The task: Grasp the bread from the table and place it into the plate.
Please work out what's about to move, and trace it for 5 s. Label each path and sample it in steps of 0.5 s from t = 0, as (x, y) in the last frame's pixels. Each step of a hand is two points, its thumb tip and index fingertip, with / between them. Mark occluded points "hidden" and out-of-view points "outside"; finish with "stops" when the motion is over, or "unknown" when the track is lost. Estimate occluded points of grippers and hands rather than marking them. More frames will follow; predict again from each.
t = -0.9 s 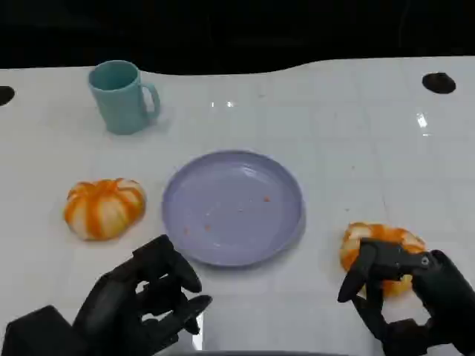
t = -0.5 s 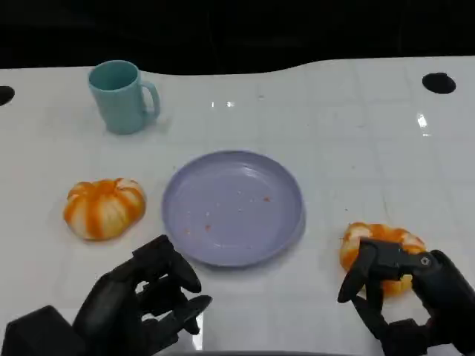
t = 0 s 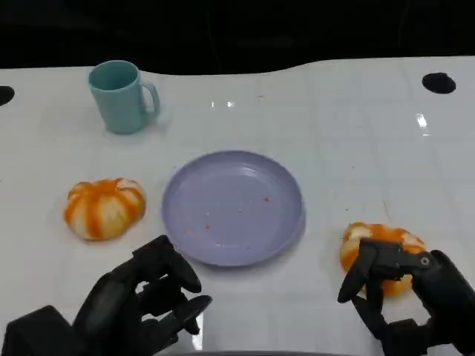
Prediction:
orange striped bread roll: (382, 259) (382, 259) (382, 259) (382, 259) (382, 259) (382, 259) (381, 258) (380, 258) (375, 251) (369, 236) (353, 207)
left robot hand: (211, 298)/(199, 290) (211, 298)/(199, 290) (211, 298)/(199, 290) (213, 298)/(201, 290) (217, 299)/(205, 291) (220, 299)/(209, 291) (222, 300)/(210, 293) (223, 302)/(211, 294) (225, 303)/(214, 294) stops
right robot hand: (353, 297)/(341, 300) (352, 284)/(334, 278) (373, 295)/(338, 238) (387, 300)/(342, 223) (396, 301)/(345, 224) (406, 302)/(348, 225) (402, 294)/(348, 229) (395, 283)/(347, 233) (383, 270)/(346, 231) (372, 261)/(348, 225) (352, 241)/(336, 201)

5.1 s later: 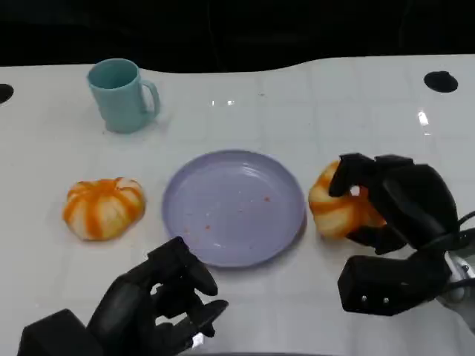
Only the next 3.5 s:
orange striped bread roll: (348, 200) (303, 175) (257, 184) (224, 214) (211, 225) stops
right robot hand: (347, 235)/(332, 194) (307, 212)/(288, 170) (261, 217)/(242, 176) (245, 217)/(223, 158) (257, 233)/(231, 160) (288, 255)/(260, 182) (325, 268)/(302, 234) (362, 280)/(344, 287)

